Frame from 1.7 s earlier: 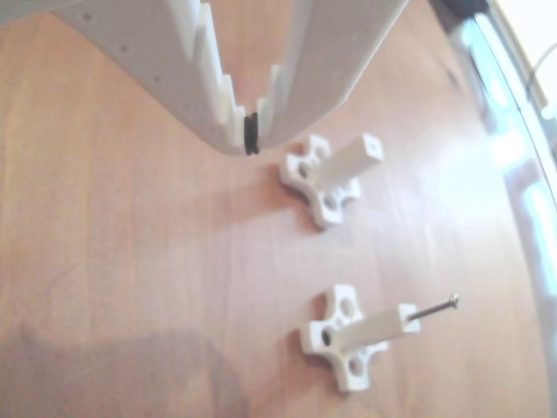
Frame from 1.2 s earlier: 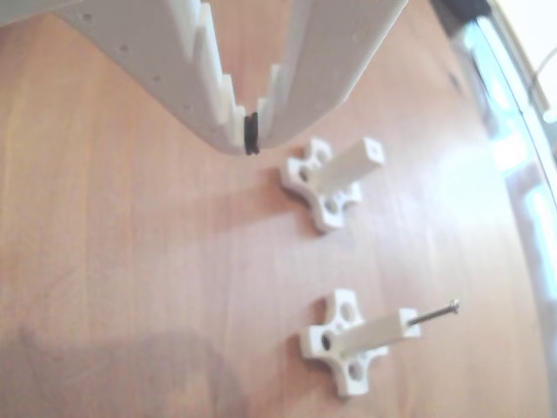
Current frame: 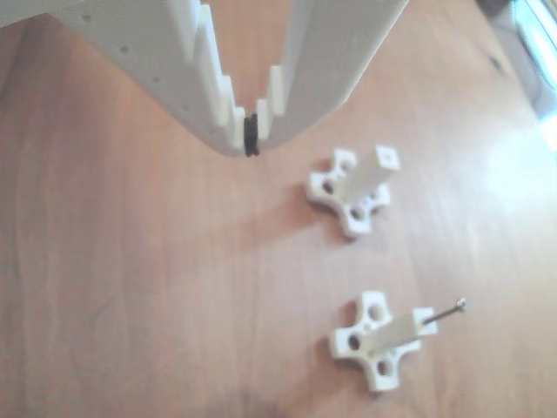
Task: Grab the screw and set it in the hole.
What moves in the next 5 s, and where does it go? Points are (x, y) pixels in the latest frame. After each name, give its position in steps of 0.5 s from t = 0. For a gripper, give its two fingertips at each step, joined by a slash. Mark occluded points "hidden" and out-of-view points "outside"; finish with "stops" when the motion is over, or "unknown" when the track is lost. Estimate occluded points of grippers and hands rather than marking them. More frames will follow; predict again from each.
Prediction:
silver screw: (446, 313) (359, 278) (309, 245) (279, 202) (277, 195) (286, 192) (283, 176) (289, 172) (293, 168) (293, 162) (293, 157)
white gripper: (247, 151)/(256, 150) (249, 154)/(287, 155) (249, 153)/(302, 155) (249, 153)/(309, 155) (249, 152)/(313, 155) (249, 152)/(322, 154) (249, 152)/(327, 155) (249, 152)/(334, 155) (249, 152)/(339, 154) stops

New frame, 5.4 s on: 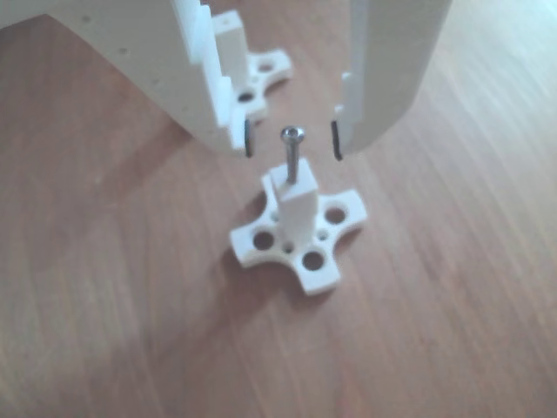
silver screw: (292, 153) (289, 149) (284, 150) (275, 150) (271, 147) (269, 148) (265, 148) (259, 148) stops
white gripper: (249, 152)/(339, 154) (249, 152)/(339, 154) (249, 152)/(334, 155) (249, 153)/(325, 156) (249, 153)/(312, 155) (249, 152)/(296, 154) (249, 152)/(283, 153) (248, 152)/(270, 152) (248, 152)/(265, 151) stops

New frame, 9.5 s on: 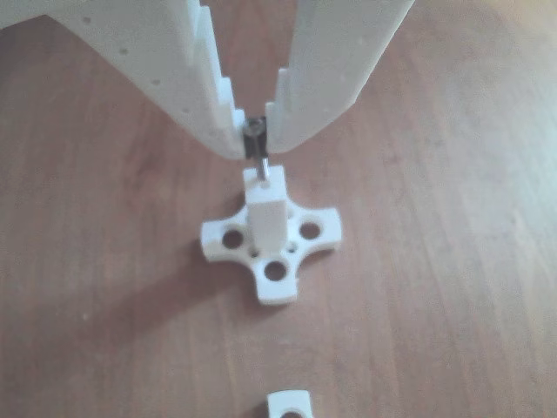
silver screw: (259, 149) (259, 149) (259, 146) (259, 148) (259, 149) (259, 148) (258, 148) (258, 147) (263, 145) (273, 133) (284, 119)
white gripper: (248, 152)/(265, 151) (248, 152)/(265, 151) (248, 152)/(265, 150) (248, 152)/(265, 151) (248, 153)/(265, 151) (248, 152)/(265, 151) (248, 152)/(265, 151) (248, 152)/(265, 151) (248, 151)/(272, 151) (248, 151)/(290, 151) (249, 151)/(312, 152)

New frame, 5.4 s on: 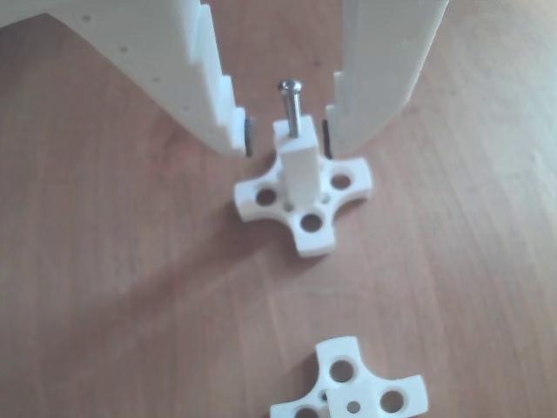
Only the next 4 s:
silver screw: (292, 107) (284, 121) (359, 131) (437, 118) (405, 119) (373, 120) hidden hidden hidden
white gripper: (249, 151)/(329, 153) (248, 152)/(300, 152) (247, 150)/(256, 149) stops

